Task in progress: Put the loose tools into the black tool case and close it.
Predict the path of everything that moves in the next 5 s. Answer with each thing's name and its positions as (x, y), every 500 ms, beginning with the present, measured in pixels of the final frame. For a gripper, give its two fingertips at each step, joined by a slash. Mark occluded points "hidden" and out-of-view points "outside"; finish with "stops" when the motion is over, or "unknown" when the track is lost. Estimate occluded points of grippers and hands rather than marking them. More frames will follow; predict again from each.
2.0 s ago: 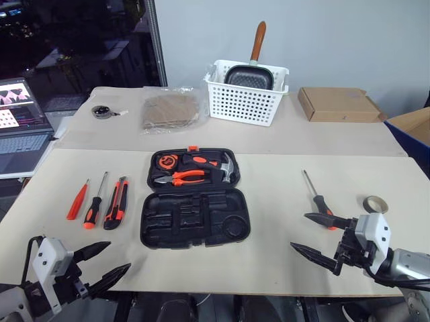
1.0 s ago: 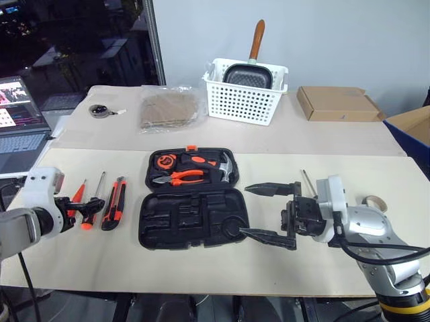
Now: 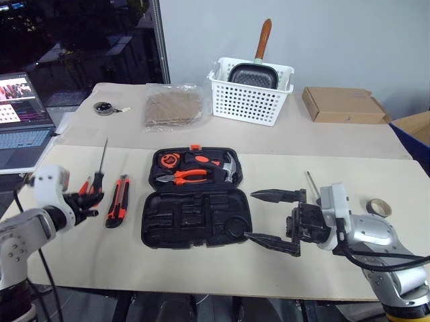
black and orange screwdriver: (99, 177) (176, 193) (185, 199) (183, 199) (185, 199) (182, 199) (181, 199) (181, 199) (179, 199) (181, 199) (177, 201)
black and orange screwdriver: (325, 205) (322, 203) (322, 203) (322, 203) (325, 205) (321, 203) (319, 202) (316, 202) (278, 195) (207, 199) (200, 207)
orange voltage tester pen: (79, 199) hidden hidden hidden (80, 199) (76, 201) (74, 202) (73, 203) (70, 206) (74, 202) (71, 204)
roll of tape: (379, 209) (377, 205) (377, 205) (378, 206) (380, 208) hidden hidden hidden hidden (374, 205) (369, 202)
left gripper: (98, 194)/(103, 195) (153, 195)/(155, 198) (163, 197)/(165, 201) (166, 193)/(168, 203) (173, 193)/(174, 195) (181, 194)/(185, 209) (194, 194)/(202, 225) (197, 195)/(209, 233) (175, 204)/(189, 240) (121, 219)/(136, 256) (126, 205)/(146, 238)
right gripper: (250, 195)/(244, 233) (263, 197)/(253, 231) (279, 200)/(266, 233) (279, 203)/(267, 236) (279, 199)/(265, 232) (291, 197)/(279, 220) (305, 197)/(295, 207) (309, 198)/(305, 204) (277, 192)/(275, 196) (219, 197)/(217, 202) (214, 204)/(213, 209)

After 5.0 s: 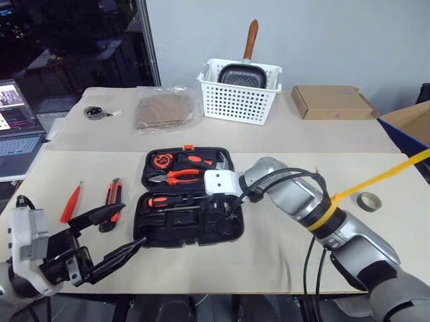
left gripper: (126, 205)/(146, 238) (121, 211)/(140, 245) (117, 218)/(133, 253) (114, 222)/(129, 257) (111, 226)/(125, 262) (104, 229)/(120, 264) (80, 209)/(110, 218) (90, 207)/(113, 211) (105, 204)/(121, 207) (120, 202)/(128, 204) (83, 208)/(90, 211)
right gripper: (214, 204)/(213, 209) (210, 197)/(209, 208) (206, 191)/(205, 207) (202, 188)/(201, 197) (201, 198)/(200, 203) (199, 201)/(198, 206) (216, 179)/(214, 192) (233, 181)/(229, 207) (240, 187)/(238, 219) (248, 192)/(247, 231) (247, 191)/(247, 231)

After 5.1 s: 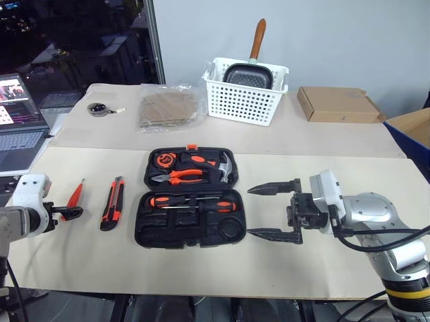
orange voltage tester pen: (73, 201) (103, 189) (144, 195) (170, 213) (169, 215) (167, 217) (168, 216) (168, 217) stops
roll of tape: hidden hidden hidden (376, 207) (374, 206) (372, 204) stops
left gripper: (75, 209)/(83, 212) (95, 197)/(100, 202) (132, 199)/(135, 204) (153, 212)/(155, 217) (153, 213)/(154, 218) (154, 207)/(155, 217) (172, 191)/(173, 200) (170, 206)/(171, 209) (165, 214)/(168, 217) (155, 213)/(159, 217) (134, 208)/(142, 211)
right gripper: (247, 191)/(247, 231) (248, 192)/(246, 232) (257, 198)/(253, 237) (268, 205)/(263, 243) (269, 204)/(263, 243) (269, 203)/(262, 242) (266, 203)/(259, 241) (265, 202)/(259, 241) (265, 204)/(259, 242) (262, 203)/(256, 241) (256, 201)/(251, 239)

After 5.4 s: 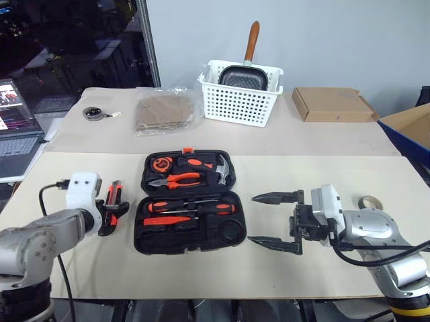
orange and black utility knife: (111, 209) (138, 216) (173, 225) (188, 232) (186, 236) (185, 240) (184, 240) (182, 240) (187, 240) stops
left gripper: (118, 203)/(129, 206) (135, 218)/(143, 221) (157, 227)/(161, 232) (167, 231)/(169, 238) (169, 229)/(171, 237) (170, 227)/(173, 237) (184, 220)/(186, 230) (184, 240)/(186, 243) (193, 202)/(196, 220) (221, 188)/(226, 223) (227, 171)/(239, 206)
right gripper: (251, 199)/(247, 237) (252, 202)/(248, 241) (253, 206)/(249, 245) (260, 208)/(255, 247) (266, 208)/(261, 247) (271, 207)/(267, 247) (270, 207)/(266, 246) (269, 206)/(263, 245) (328, 191)/(306, 214) (348, 199)/(335, 204) (355, 205)/(347, 207)

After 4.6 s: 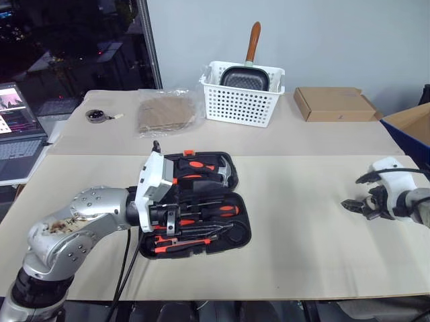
black and orange screwdriver: (182, 207) (183, 207) (183, 207) (180, 207) (181, 206) (176, 207) (177, 207) (177, 206) (174, 206) (179, 201) (189, 189)
black and orange screwdriver: (206, 211) (208, 212) (207, 212) (205, 212) (206, 210) (202, 211) (203, 211) (203, 211) (201, 210) (204, 205) (212, 195)
orange voltage tester pen: (173, 223) (175, 224) (173, 224) (171, 225) (173, 221) (169, 223) (169, 223) (169, 222) (166, 223) (170, 215) (180, 201)
orange and black utility knife: (185, 242) (186, 242) (185, 242) (183, 243) (185, 240) (181, 240) (182, 241) (181, 241) (178, 241) (182, 233) (191, 217)
roll of tape: (373, 205) (376, 205) (372, 203) (353, 197) (257, 224) (236, 228) (233, 232) (232, 232) (230, 232) (233, 226) (240, 215)
black tool case: (194, 205) (196, 205) (194, 205) (192, 205) (193, 203) (189, 203) (190, 204) (190, 203) (188, 203) (192, 196) (202, 184)
left gripper: (227, 186)/(233, 225) (226, 167)/(241, 201) (228, 166)/(244, 201) (213, 167)/(229, 200) (151, 205)/(165, 237) (139, 214)/(153, 249) (127, 217)/(139, 255) (131, 189)/(142, 204) (140, 174)/(147, 175) (150, 168)/(155, 172) (161, 156)/(165, 160)
right gripper: (351, 202)/(341, 203) (356, 205)/(348, 208) (360, 201)/(355, 203) (347, 193)/(343, 197) (255, 228)/(251, 235) (237, 232)/(234, 239) (232, 232)/(230, 243) (227, 186)/(223, 192) (227, 161)/(222, 165) (234, 162)/(231, 166) (245, 156)/(242, 160)

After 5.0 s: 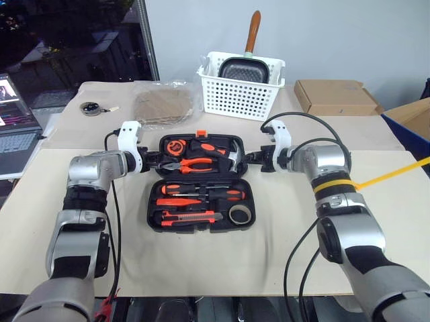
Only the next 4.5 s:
orange and black utility knife: (191, 217) (189, 212) (188, 221) (195, 232) hidden hidden hidden hidden hidden hidden
roll of tape: (240, 215) (238, 213) (237, 228) (246, 242) hidden hidden hidden hidden hidden hidden
black tool case: (202, 184) (203, 173) (203, 190) (210, 216) (206, 217) (198, 199) (185, 175) stops
left gripper: (161, 156)/(165, 160) (160, 143)/(162, 147) (146, 163)/(149, 170) (121, 195)/(129, 211) (144, 200)/(148, 233) (152, 216)/(152, 262) (153, 198)/(164, 232) (169, 189)/(183, 212) (167, 187)/(179, 211) (166, 187)/(178, 211)
right gripper: (245, 156)/(242, 160) (254, 153)/(252, 156) (263, 177)/(262, 183) (282, 216)/(280, 230) (272, 256)/(272, 267) (235, 218)/(232, 223) (224, 175)/(221, 182) (222, 188)/(211, 203) (212, 188)/(199, 200) (210, 190)/(201, 197)

